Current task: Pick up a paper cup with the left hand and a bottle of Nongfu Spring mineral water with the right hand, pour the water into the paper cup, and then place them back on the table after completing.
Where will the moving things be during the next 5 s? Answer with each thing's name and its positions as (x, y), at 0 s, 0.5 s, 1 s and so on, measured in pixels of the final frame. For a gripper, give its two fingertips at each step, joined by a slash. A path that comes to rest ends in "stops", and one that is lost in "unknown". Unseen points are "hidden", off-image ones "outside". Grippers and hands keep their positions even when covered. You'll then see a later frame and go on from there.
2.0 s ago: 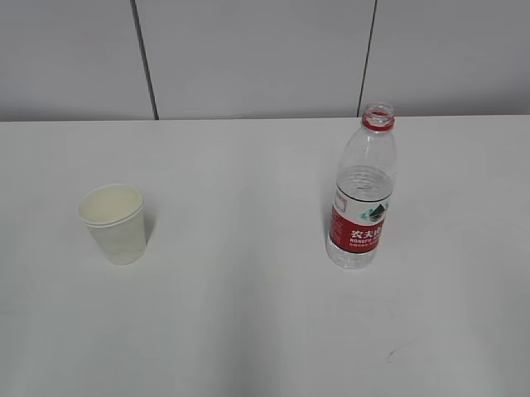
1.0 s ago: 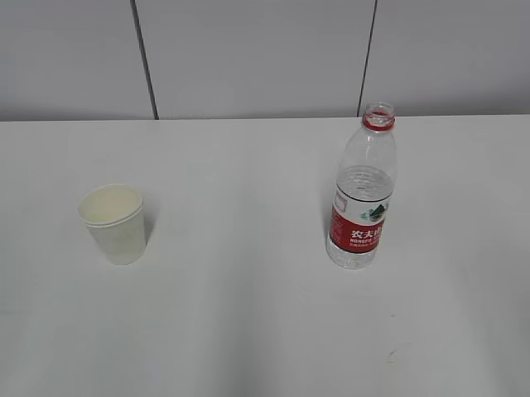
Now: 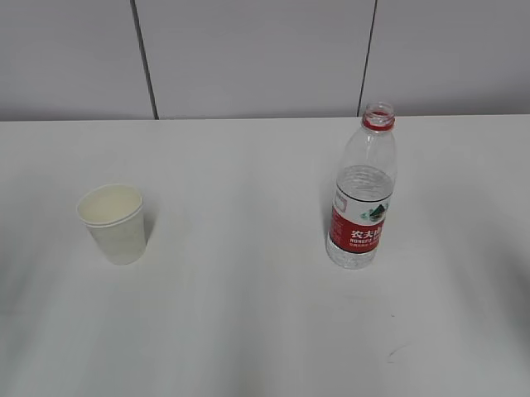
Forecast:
robot's left gripper: outside outside (22, 210)/(52, 219) (64, 225)/(89, 236) (51, 223)/(85, 232) (69, 253)/(107, 265) (95, 234)/(129, 247) (112, 230)/(145, 239) (116, 231)/(140, 238) stops
robot's right gripper: outside outside outside outside outside outside outside outside outside (524, 113)/outside (483, 134)/outside

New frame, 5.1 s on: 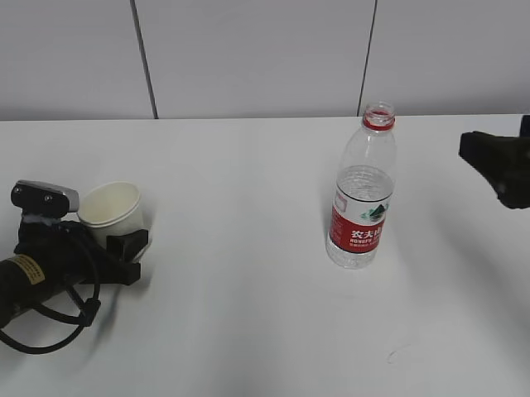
white paper cup: (115, 222) (115, 222) (115, 222) (115, 222) (115, 222) (115, 222) (115, 222) (115, 222) (120, 225) (129, 230) (137, 236)
clear water bottle with red label: (363, 191) (363, 191) (363, 191) (363, 191) (359, 186) (356, 181) (354, 178) (354, 176) stops
robot's left gripper: (118, 231)/(141, 238) (118, 231)/(141, 238) (118, 231)/(141, 238) (118, 231)/(141, 238) (118, 231)/(141, 238) (118, 231)/(141, 238) (118, 231)/(142, 238) (119, 231)/(142, 238) (124, 233)/(146, 241) (134, 237)/(155, 247) (141, 240)/(161, 251)
robot's right gripper: (470, 141)/(520, 126) (419, 179)/(461, 165) (382, 192)/(422, 177) (359, 192)/(394, 181) (343, 189)/(375, 179) (341, 200)/(372, 189) (341, 212)/(373, 195) (336, 203)/(367, 185) (334, 197)/(359, 183) stops

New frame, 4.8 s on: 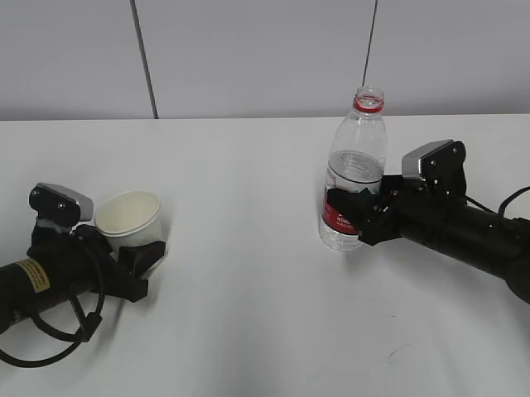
white paper cup: (132, 232) (142, 240) (180, 242) (214, 233) (229, 227) (230, 233) (229, 239) (233, 243) stops
clear water bottle with red label: (354, 174) (354, 173) (353, 172) (353, 172) (347, 171) (339, 169) (333, 166) (328, 166) (323, 166) (320, 163) (319, 158)
robot's left gripper: (138, 239)/(158, 249) (147, 244)/(166, 256) (185, 247)/(203, 263) (229, 231)/(247, 248) (237, 228)/(255, 246) (237, 239)/(254, 258) (236, 243)/(253, 260) (240, 248)/(256, 267) stops
robot's right gripper: (336, 196)/(359, 183) (337, 195)/(359, 183) (336, 196)/(358, 181) (339, 197)/(361, 177) (339, 195)/(360, 174) (322, 196)/(340, 171) (325, 186)/(343, 159) (327, 187)/(341, 155) (320, 188)/(330, 154) (322, 178)/(330, 144) (325, 170)/(331, 135)

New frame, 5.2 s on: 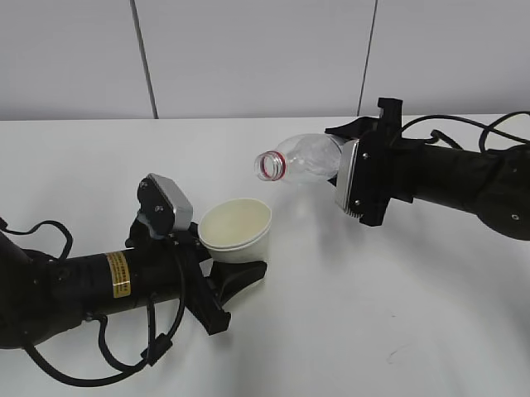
robot's right gripper: (327, 168)/(332, 133) (329, 163)/(333, 128) (328, 157)/(332, 123) (328, 156)/(331, 122) (328, 156)/(331, 122) (326, 151)/(329, 117) stops

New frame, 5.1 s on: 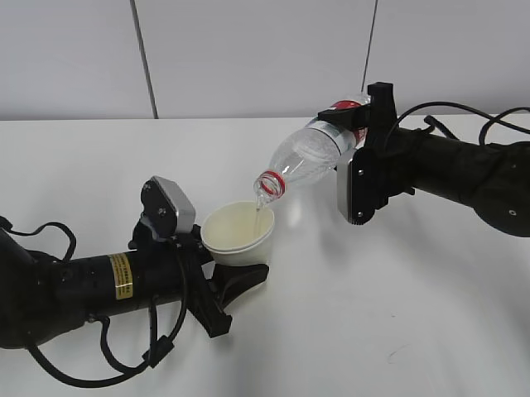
clear water bottle with red label: (316, 146) (316, 146) (316, 146) (316, 145) (315, 143) (315, 142) (315, 141) (316, 138) (317, 134) (326, 119) (340, 98)
robot's left gripper: (246, 251)/(261, 271) (246, 252)/(261, 271) (246, 252)/(261, 272) (246, 252)/(261, 272) (246, 252)/(261, 272) (246, 252)/(261, 272) (246, 253)/(261, 273) (246, 253)/(260, 273) (246, 253)/(260, 273) (242, 251)/(257, 270) (238, 245)/(254, 263)
robot's right gripper: (327, 149)/(327, 115) (327, 149)/(327, 115) (327, 148)/(326, 115) (326, 145)/(326, 112) (326, 144)/(326, 110) (326, 142)/(325, 109) (326, 142)/(325, 109) (327, 140)/(328, 107) (326, 140)/(330, 106) (329, 134)/(343, 100) (332, 123)/(357, 101)

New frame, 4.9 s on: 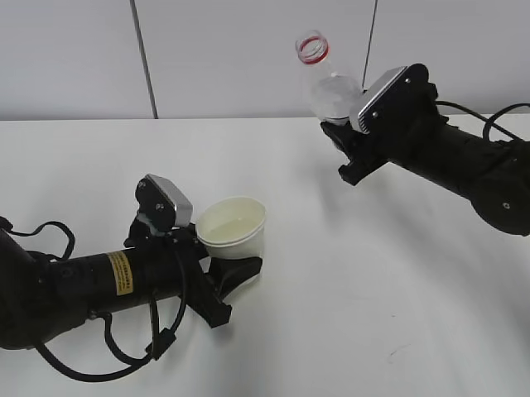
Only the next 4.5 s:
white paper cup: (231, 242) (224, 240) (205, 210) (176, 191) (142, 180) (130, 181) stops
clear water bottle with red label: (338, 99) (354, 94) (354, 95) (354, 95) (354, 95) (354, 95) (354, 95) (354, 95) (353, 97) (353, 109)
robot's left gripper: (239, 246)/(254, 264) (228, 246)/(245, 261) (215, 222)/(234, 234) (160, 191)/(181, 197) (130, 185)/(150, 190) (136, 191)/(156, 195) (137, 191)/(157, 195) (132, 191)/(162, 197) (125, 181)/(157, 188) (122, 176)/(155, 184)
robot's right gripper: (331, 125)/(355, 100) (335, 121)/(363, 111) (335, 121)/(363, 112) (336, 121)/(363, 112) (336, 121)/(363, 112) (336, 121)/(363, 112) (336, 121)/(363, 112) (336, 121)/(363, 112) (336, 121)/(363, 112) (335, 137)/(362, 129)

